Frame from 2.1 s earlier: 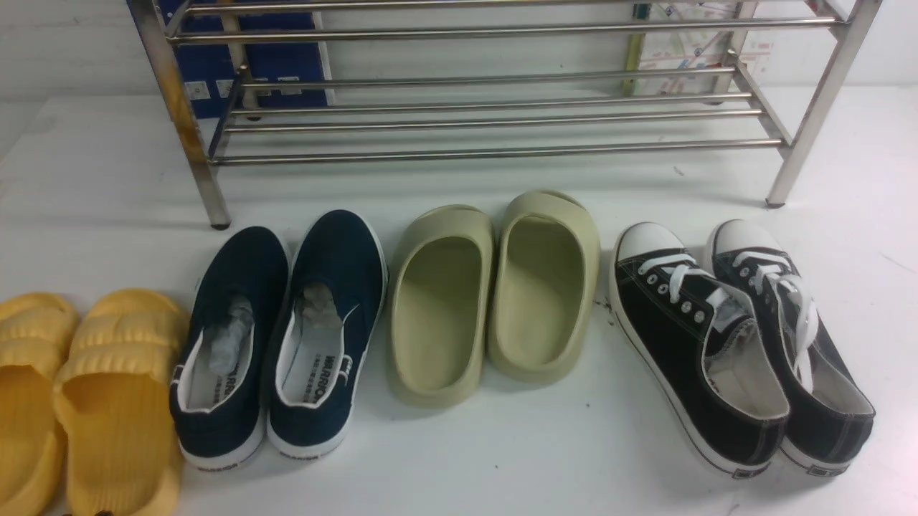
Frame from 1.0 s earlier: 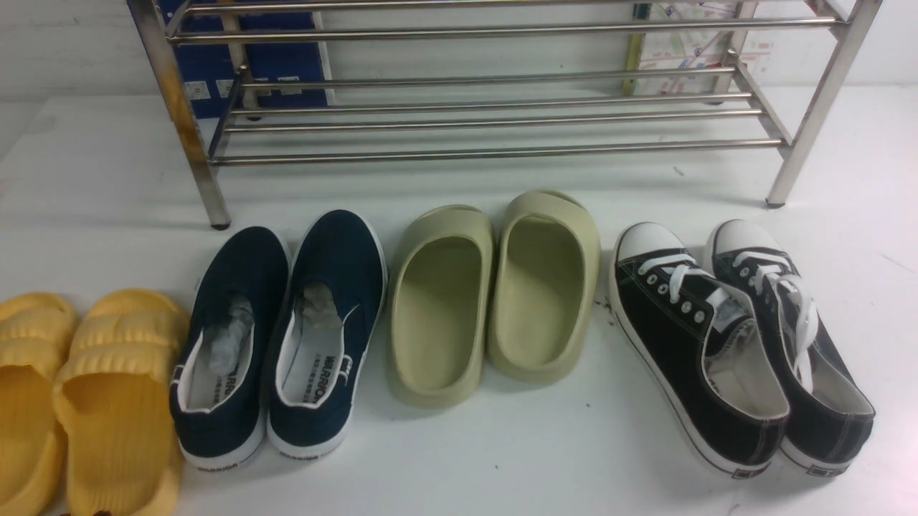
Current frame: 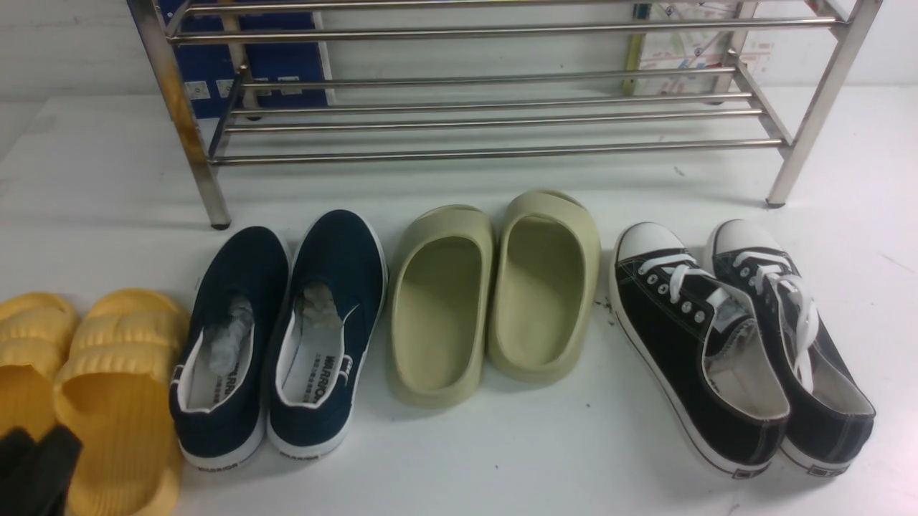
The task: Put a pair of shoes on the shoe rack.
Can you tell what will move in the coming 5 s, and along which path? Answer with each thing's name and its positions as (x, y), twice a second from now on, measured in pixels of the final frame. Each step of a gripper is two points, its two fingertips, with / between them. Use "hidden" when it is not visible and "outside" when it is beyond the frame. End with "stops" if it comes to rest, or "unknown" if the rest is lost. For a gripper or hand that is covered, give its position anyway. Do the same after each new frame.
navy slip-on shoe: (229, 348) (229, 348) (229, 348) (229, 348) (229, 348) (229, 348) (229, 348) (229, 348) (229, 325) (235, 267) (254, 206)
robot's left gripper: (31, 439)/(69, 439) outside (57, 231)/(90, 207) (227, 258)/(263, 239) (238, 321)/(307, 299) (219, 303)/(275, 290) (247, 327)/(280, 321) (261, 351)/(288, 346) (271, 344)/(272, 344) (264, 240)/(265, 239) (279, 190)/(280, 190)

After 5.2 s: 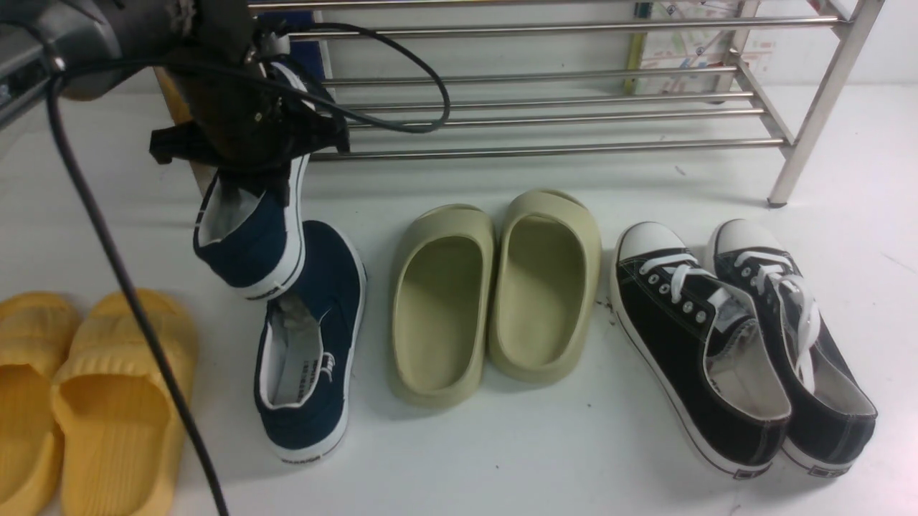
navy slip-on shoe: (261, 182) (265, 151) (270, 128) (278, 135) (283, 131) (283, 135) (286, 132) (291, 121) stops
robot's left gripper: (291, 179)/(292, 179) (311, 137)/(312, 137) (305, 104)/(306, 104) (299, 117)/(318, 117) (264, 77)/(318, 76) (227, 142)/(227, 142) (252, 189)/(252, 189) (261, 146)/(261, 146) (269, 162)/(269, 162) (208, 141)/(248, 138) (170, 290)/(222, 286)

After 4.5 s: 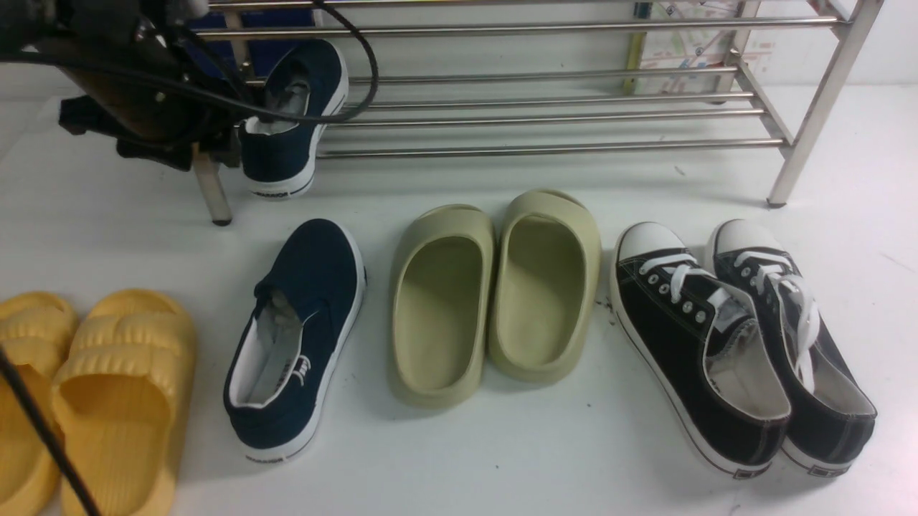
navy slip-on shoe: (294, 340) (294, 340) (294, 340) (302, 314) (358, 271) (386, 209) (395, 154) (390, 130) (386, 129) stops
robot's left gripper: (208, 141)/(248, 138) (170, 290)/(222, 286) (227, 354)/(272, 348) (266, 363)/(267, 363) (343, 301)/(344, 301) (351, 252)/(352, 251) (377, 200)/(378, 199) (367, 163)/(368, 163) (359, 152)/(361, 152) (353, 138)/(367, 134) (327, 114)/(358, 107)

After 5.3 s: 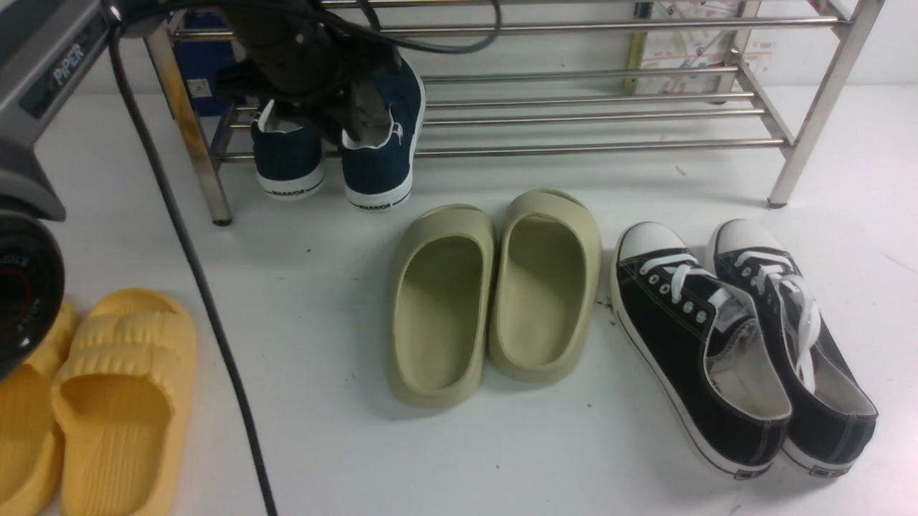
robot's left gripper: (356, 120)/(373, 117) (399, 176)/(399, 176) (390, 155)/(390, 155) (379, 152)/(393, 150) (339, 72)/(369, 65) (105, 250)/(112, 249) (115, 343)/(115, 343) (133, 348)/(133, 348) (137, 352)/(137, 352) (86, 366)/(86, 366) (45, 406)/(45, 406)

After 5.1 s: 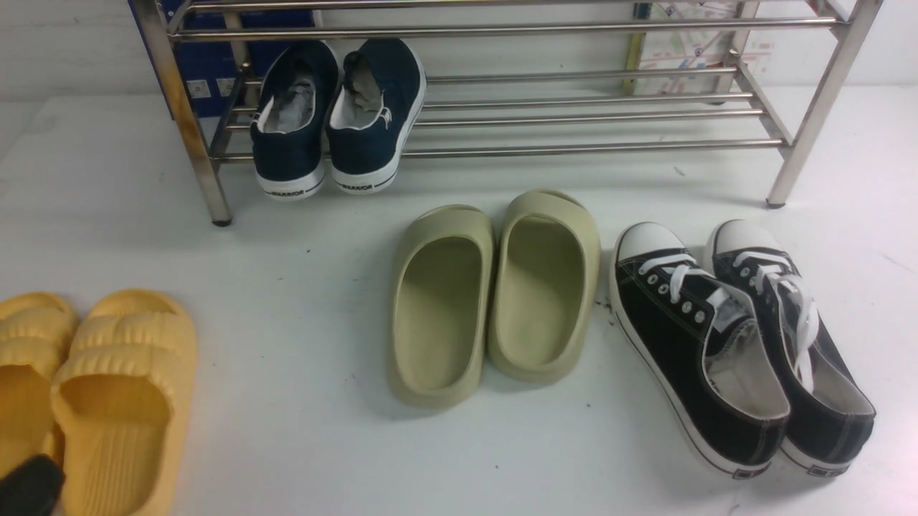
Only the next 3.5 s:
robot's left gripper: (48, 457)/(48, 457) outside stops

